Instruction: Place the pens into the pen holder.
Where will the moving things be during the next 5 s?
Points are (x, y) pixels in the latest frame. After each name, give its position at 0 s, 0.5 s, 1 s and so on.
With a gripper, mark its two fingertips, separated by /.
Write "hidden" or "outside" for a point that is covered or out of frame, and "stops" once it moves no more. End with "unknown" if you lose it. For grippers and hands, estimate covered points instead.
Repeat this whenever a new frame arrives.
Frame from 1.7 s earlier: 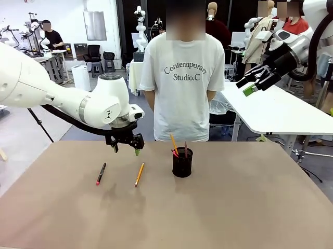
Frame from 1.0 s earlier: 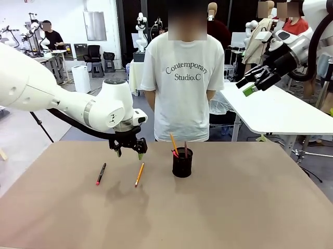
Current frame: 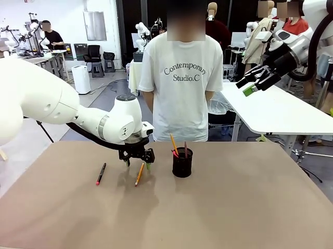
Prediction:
yellow pencil: (139, 174) (139, 174) (137, 174) (140, 171) (151, 155) (161, 140) (163, 123) (163, 117) (165, 122) (170, 122) (176, 124)
robot's left gripper: (148, 168)/(130, 166) (144, 168)/(133, 167) (141, 168)/(138, 168) (144, 167)/(142, 167) (155, 148)/(154, 148) (168, 130)/(167, 130) (169, 109)/(169, 109) (166, 106)/(166, 106) (168, 111)/(168, 111) (172, 117)/(172, 116) (179, 116)/(179, 115)

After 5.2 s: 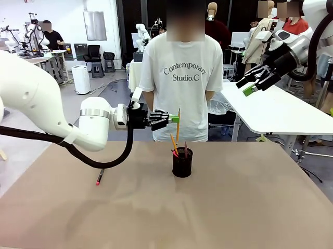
yellow pencil: (178, 126) (180, 130) (182, 133) (183, 140) (183, 155) (178, 154) stops
robot's left gripper: (179, 120)/(180, 119) (182, 125)/(182, 124) (183, 129)/(184, 128) (184, 131)/(185, 130) (184, 133)/(185, 128) (181, 134)/(183, 123) (181, 135)/(183, 124) (178, 127)/(179, 118) (173, 122)/(173, 113) (159, 127)/(158, 117) (143, 131)/(136, 124)

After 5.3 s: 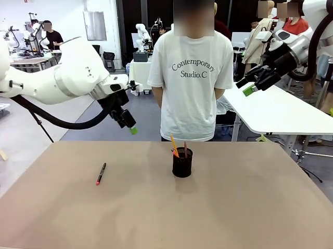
robot's left gripper: (136, 133)/(125, 126) (121, 139)/(108, 131) (121, 139)/(109, 131) (106, 145)/(89, 136) (99, 151)/(79, 145) (103, 155)/(83, 152) (108, 157)/(88, 156) (109, 159)/(89, 158) (111, 163)/(91, 163) (111, 165)/(94, 166) (108, 168)/(100, 168)

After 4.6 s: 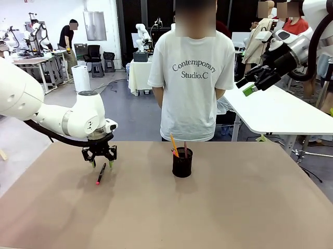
black pen with red end: (101, 174) (101, 174) (102, 174) (117, 169) (124, 158) (130, 152) (136, 147) (142, 142) (159, 134) (172, 133) (177, 130)
robot's left gripper: (111, 166)/(95, 166) (107, 168)/(101, 168) (105, 168)/(103, 168) (123, 164)/(121, 164) (130, 150)/(129, 150) (137, 147)/(136, 147) (137, 148)/(137, 148) (147, 134)/(147, 133) (162, 128)/(162, 127) (177, 127)/(177, 125) (182, 122)/(182, 120)

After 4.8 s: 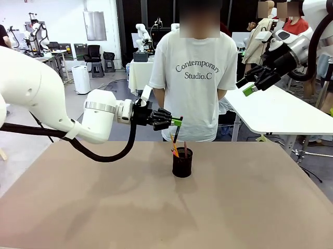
black pen with red end: (178, 130) (177, 131) (175, 133) (179, 134) (181, 135) (183, 145) (185, 155) stops
robot's left gripper: (181, 124)/(181, 122) (179, 120)/(179, 118) (177, 125)/(178, 124) (181, 127)/(181, 125) (183, 128)/(183, 127) (184, 129)/(186, 125) (179, 132)/(185, 124) (179, 134)/(184, 125) (176, 131)/(182, 123) (172, 125)/(176, 118) (160, 114)/(159, 106)

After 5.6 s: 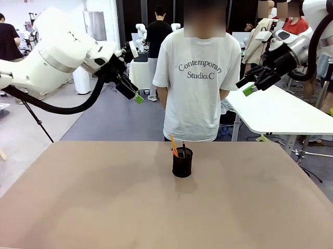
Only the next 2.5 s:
robot's left gripper: (142, 102)/(138, 91) (133, 87)/(128, 77) (123, 89)/(118, 78) (120, 91)/(115, 80) (119, 93)/(115, 83) (119, 94)/(115, 85)

